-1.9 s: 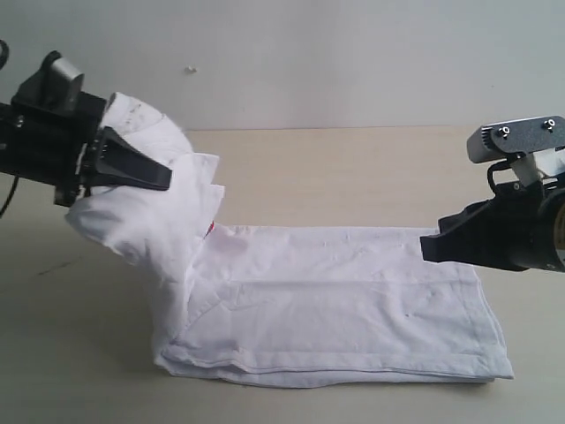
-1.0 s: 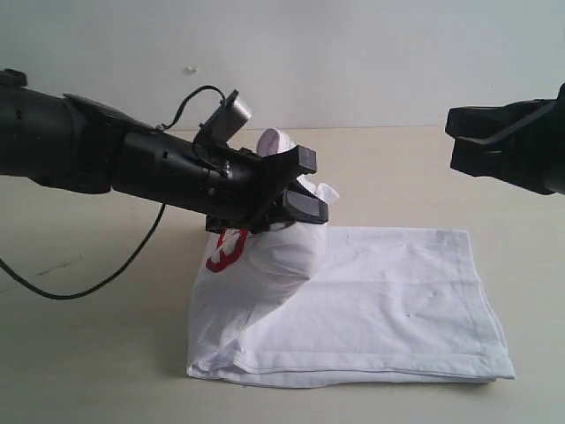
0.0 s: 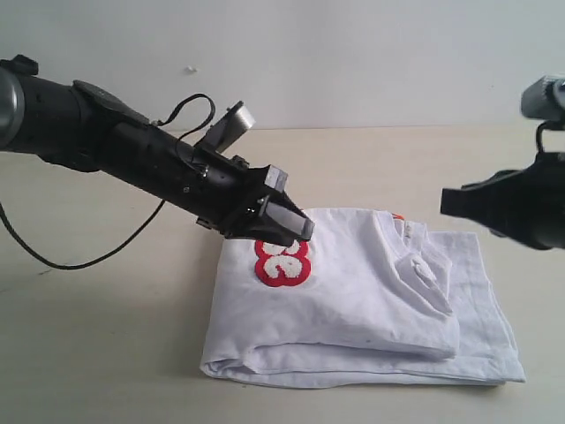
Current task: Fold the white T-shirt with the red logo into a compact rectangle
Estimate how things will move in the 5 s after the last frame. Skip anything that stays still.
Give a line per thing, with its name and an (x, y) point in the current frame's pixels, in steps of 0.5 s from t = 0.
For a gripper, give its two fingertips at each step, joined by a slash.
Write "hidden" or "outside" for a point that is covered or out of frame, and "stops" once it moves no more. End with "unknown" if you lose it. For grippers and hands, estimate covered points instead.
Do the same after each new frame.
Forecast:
white T-shirt with red logo: (354, 300) (354, 300) (354, 300) (354, 300) (351, 300) (340, 299) (351, 291) (362, 285) (368, 287) (374, 301) (372, 308)
robot's left gripper: (297, 240)/(317, 234) (244, 270)/(263, 270) (241, 287)/(260, 288) (241, 294)/(260, 293) (239, 294)/(257, 295) (239, 291)/(257, 292) (238, 355)/(256, 360) (247, 365)/(271, 371) (236, 364)/(261, 369) (238, 356)/(263, 359) (239, 358)/(264, 362)
robot's right gripper: (463, 195)/(463, 196) (462, 290)/(462, 290) (432, 291)/(465, 291) (413, 310)/(451, 308) (405, 302)/(443, 302) (406, 310)/(408, 310) (402, 227)/(405, 227) (395, 177)/(397, 177) (427, 176)/(430, 176) (456, 243)/(458, 242) (467, 339)/(471, 339)

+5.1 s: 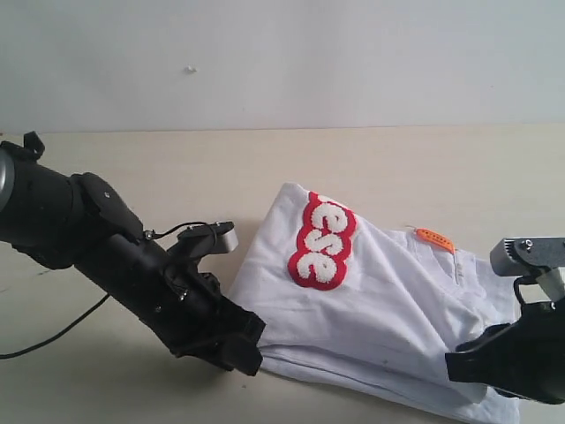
white T-shirt with red logo: (371, 309) (371, 309) (371, 309) (376, 309) (385, 301) (374, 289) (352, 293) (327, 295) (313, 295) stops
robot's left gripper: (240, 365)/(264, 370) (246, 308)/(269, 318) (263, 315)/(285, 322) (267, 320)/(289, 326) (273, 327)/(295, 333) (275, 288)/(296, 294) (282, 232)/(303, 237) (223, 243)/(244, 247) (171, 245)/(192, 246) (210, 206)/(226, 205) (261, 268)/(279, 268)
robot's right gripper: (454, 353)/(467, 351) (446, 320)/(493, 314) (467, 225)/(467, 225) (421, 256)/(422, 256) (467, 276)/(467, 276) (404, 258)/(405, 258) (381, 258)/(381, 257) (361, 265)/(362, 265) (338, 253)/(338, 253) (360, 189)/(360, 189) (395, 218)/(395, 218)

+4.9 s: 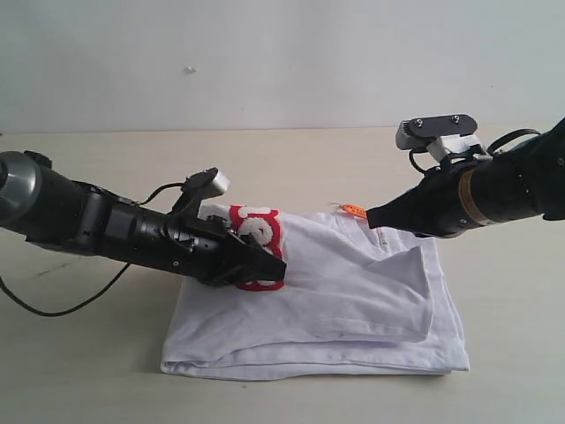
white T-shirt with red logo: (313, 295) (294, 290) (284, 289) (275, 286) stops
robot's left gripper: (270, 272)/(287, 274) (207, 256)/(223, 248) (194, 241)/(205, 228) (202, 234)/(210, 220) (193, 187)/(200, 180) (151, 210)/(151, 210) (80, 210)/(80, 211) (56, 224)/(56, 225) (28, 227)/(28, 229) outside outside
robot's right gripper: (395, 218)/(395, 218) (373, 228)/(374, 228) (367, 278)/(368, 278) (336, 269)/(336, 269) (359, 217)/(359, 217) (430, 184)/(430, 184) (490, 154)/(491, 154) (484, 158)/(484, 158) stops

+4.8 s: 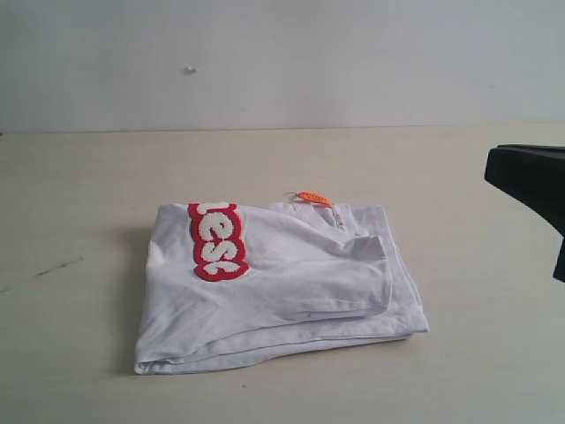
robot's right gripper: (484, 158)/(484, 158) (483, 158)/(484, 158) (483, 158)/(484, 158) (480, 161)/(480, 160) (479, 162)/(479, 161) (479, 162)/(479, 161) (479, 162)/(479, 161) (479, 162)/(479, 161) (479, 161)/(479, 161) (479, 161)/(479, 161) outside

